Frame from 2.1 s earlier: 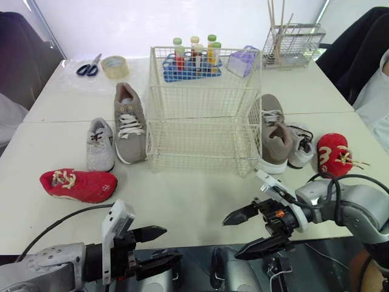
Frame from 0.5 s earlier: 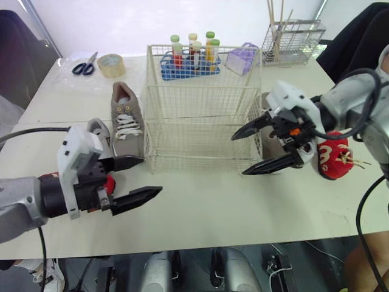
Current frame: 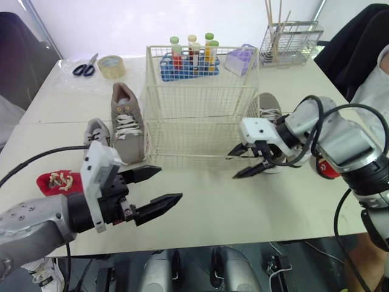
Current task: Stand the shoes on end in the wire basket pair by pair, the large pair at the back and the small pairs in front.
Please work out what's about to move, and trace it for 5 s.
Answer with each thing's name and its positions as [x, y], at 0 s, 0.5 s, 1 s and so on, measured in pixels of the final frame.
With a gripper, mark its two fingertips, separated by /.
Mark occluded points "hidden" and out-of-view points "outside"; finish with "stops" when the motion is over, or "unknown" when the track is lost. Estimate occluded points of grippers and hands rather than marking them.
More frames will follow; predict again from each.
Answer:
cream wire basket: [202, 111] [196, 114] [196, 118] [197, 118] [198, 118] [200, 118] [199, 118] [196, 118] [195, 116] [192, 116] [196, 117]
large grey sneaker: [270, 133] [267, 133] [265, 133] [266, 133] [268, 133] [269, 133] [269, 133] [265, 130] [288, 52] hidden [170, 30]
large grey sneaker: [128, 124] [125, 125] [124, 126] [124, 126] [126, 125] [128, 126] [128, 126] [126, 127] [123, 126] [120, 127] [124, 125]
left gripper: [162, 169]/[183, 195] [160, 166]/[181, 191] [159, 164]/[178, 190] [161, 163]/[179, 189] [167, 158]/[187, 183] [175, 150]/[198, 171] [179, 148]/[204, 168] [179, 153]/[204, 175] [175, 141]/[198, 162] [138, 116]/[163, 133] outside
right gripper: [228, 155]/[233, 178] [229, 159]/[228, 165] [227, 163]/[226, 169] [224, 153]/[225, 168] [235, 146]/[244, 160] [256, 147]/[275, 149] [269, 145]/[290, 142] [269, 139]/[281, 139] [301, 70]/[314, 67] outside [258, 0]/[257, 2]

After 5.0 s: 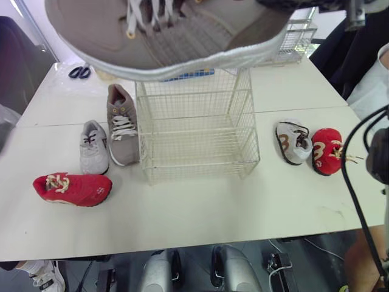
large grey sneaker: [170, 30] [170, 80] [176, 96] [151, 56] [132, 17] [169, 28] [182, 33] [229, 7] [232, 23] [221, 49] [208, 65]
left gripper: outside [76, 113]/[89, 121] [98, 117]/[109, 115] [94, 82]/[95, 72] [92, 48]/[85, 33] [128, 61]/[124, 49] [140, 66]/[138, 55] [148, 104]/[164, 111] [145, 118]/[166, 134] [141, 124]/[163, 143] [145, 126]/[167, 143]
right gripper: [258, 0]/[257, 2] [253, 31]/[254, 47] [249, 49]/[252, 68] [251, 46]/[264, 53] [250, 41]/[269, 30] [230, 43]/[228, 12] [226, 31]/[220, 4] outside outside [233, 42]/[227, 51] [256, 15]/[246, 41]

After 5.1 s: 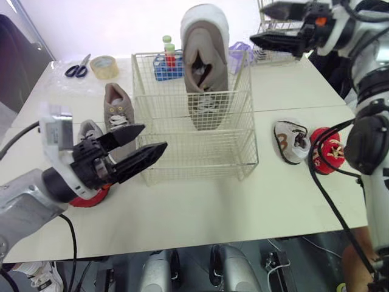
cream wire basket: [194, 116] [195, 116] [198, 116] [197, 116] [197, 116] [196, 116] [199, 116] [202, 116] stops
large grey sneaker: [205, 68] [205, 68] [209, 68] [210, 68] [209, 67] [208, 66] [214, 66] [219, 66] [227, 68] stops
large grey sneaker: [120, 124] [121, 124] [123, 124] [114, 107] [102, 85] [91, 63] [120, 32] [174, 24] [180, 47] [182, 61] [179, 69]
small white sneaker: [292, 142] [292, 142] [294, 143] [294, 143] [294, 143] [293, 142] [295, 144] stops
small white sneaker: [92, 148] [92, 148] [94, 147] [93, 146] [91, 145] [90, 145] [94, 144] [97, 144] [102, 141] [102, 141] [99, 142]
left gripper: [145, 126]/[168, 144] [129, 106]/[155, 119] [100, 102]/[111, 101] [88, 88]/[95, 85] [81, 72]/[86, 69] [73, 56]/[78, 54] [97, 16]/[105, 16] [149, 0]/[159, 0] [155, 38]/[165, 43] [165, 75]/[174, 81] [156, 78]/[177, 93]
right gripper: [260, 10]/[250, 38] [265, 9]/[260, 35] [223, 74]/[232, 110] [218, 89]/[226, 128] [221, 91]/[226, 130] [224, 93]/[227, 133] [235, 85]/[233, 124] [247, 76]/[243, 113] [248, 84]/[243, 119] [255, 106]/[246, 137] [252, 106]/[244, 135]

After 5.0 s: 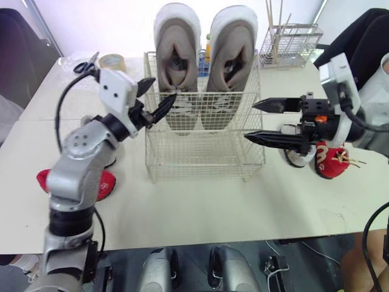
cream wire basket: [204, 116] [205, 117] [205, 118] [202, 118] [202, 118] [202, 118] [199, 117] [194, 116] [189, 116] [192, 116] [196, 116]
large grey sneaker: [229, 69] [230, 70] [229, 71] [225, 72] [225, 72] [226, 72] [222, 71] [217, 69] [212, 68] [215, 68] [219, 68]
large grey sneaker: [179, 69] [180, 70] [179, 72] [176, 73] [176, 73] [176, 72] [172, 72] [165, 72] [159, 71] [163, 70] [168, 69]
small white sneaker: [297, 145] [299, 146] [299, 146] [297, 146] [297, 145] [297, 146] hidden hidden hidden [164, 96] [168, 103]
small white sneaker: [99, 142] [102, 143] [103, 144] [100, 145] [100, 145] [101, 145] [97, 146] [92, 149] [87, 151] [89, 149] [92, 147]
left gripper: [156, 78]/[177, 93] [192, 116]/[215, 138] [213, 143]/[239, 169] [212, 155]/[240, 177] [215, 167]/[243, 191] [216, 169]/[243, 195] [206, 168]/[231, 191] [190, 168]/[213, 188] [158, 161]/[179, 176] [94, 117]/[110, 135] [109, 111]/[122, 120]
right gripper: [252, 106]/[244, 135] [284, 124]/[300, 138] [301, 140]/[330, 142] [295, 151]/[320, 147] [290, 152]/[311, 147] [286, 152]/[304, 145] outside outside outside [204, 49]/[211, 100] [204, 57]/[214, 106]

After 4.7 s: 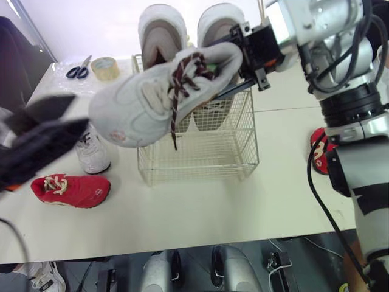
large grey sneaker: [218, 68] [220, 68] [223, 69] [227, 70] [227, 70] [227, 70] [225, 69] [230, 70] stops
large grey sneaker: [167, 69] [168, 69] [171, 70] [176, 71] [175, 71] [174, 70] [172, 69] [176, 69] stops
small white sneaker: [164, 96] [170, 108] [166, 79] [165, 52] [184, 59] [201, 68] [245, 70] [240, 93] [231, 126] stops
left gripper: [77, 96]/[89, 120] [131, 122]/[143, 120] [132, 104]/[136, 98] [136, 86]/[133, 75] [151, 92]/[154, 83] [154, 105]/[163, 104] [161, 133]/[177, 144] [174, 144]/[192, 149] [170, 158]/[188, 164] [130, 150]/[144, 153] [91, 143]/[100, 143]
right gripper: [204, 49]/[211, 100] [204, 63]/[216, 111] [218, 74]/[221, 90] [228, 80]/[221, 63] [210, 82]/[213, 68] [215, 71]/[214, 62] [249, 63]/[250, 71] [243, 83]/[242, 94] [238, 99]/[243, 122] [228, 113]/[238, 146] [217, 127]/[234, 170]

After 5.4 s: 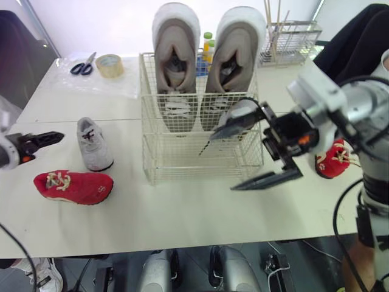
cream wire basket: [201, 116] [201, 116] [199, 116] [199, 116] [200, 116] [203, 116] [205, 116] [205, 116] [207, 117] stops
large grey sneaker: [232, 69] [232, 69] [230, 69] [230, 69] [231, 70] [235, 70] [236, 71] [237, 72] [238, 72] stops
large grey sneaker: [177, 69] [177, 69] [175, 68] [176, 68] [177, 68] [181, 68] [183, 69] [184, 70] [186, 71] stops
small white sneaker: [233, 124] [233, 124] [232, 124] [232, 124] [232, 124] [235, 124] [237, 124] [238, 125] [239, 125] stops
small white sneaker: [95, 145] [97, 142] [59, 93] [106, 64] [144, 57] [167, 71] [174, 92] [180, 110] [184, 114] [189, 119] [191, 121]
left gripper: [60, 137]/[64, 134] [97, 134]/[100, 139] [52, 91]/[58, 93] [91, 56]/[103, 59] [121, 47]/[138, 52] [143, 63]/[161, 72] [154, 90]/[168, 99] [161, 102]/[178, 118] [174, 124]/[195, 140] [187, 146]/[212, 162] [194, 159]/[222, 175]
right gripper: [209, 138]/[230, 189] [210, 150]/[221, 194] [215, 99]/[221, 144] [206, 40]/[220, 75] [211, 57]/[233, 94] [233, 117]/[242, 152] [258, 155]/[254, 182] [268, 167]/[261, 192] [295, 156]/[304, 172] [323, 146]/[346, 152] [339, 140]/[372, 140]

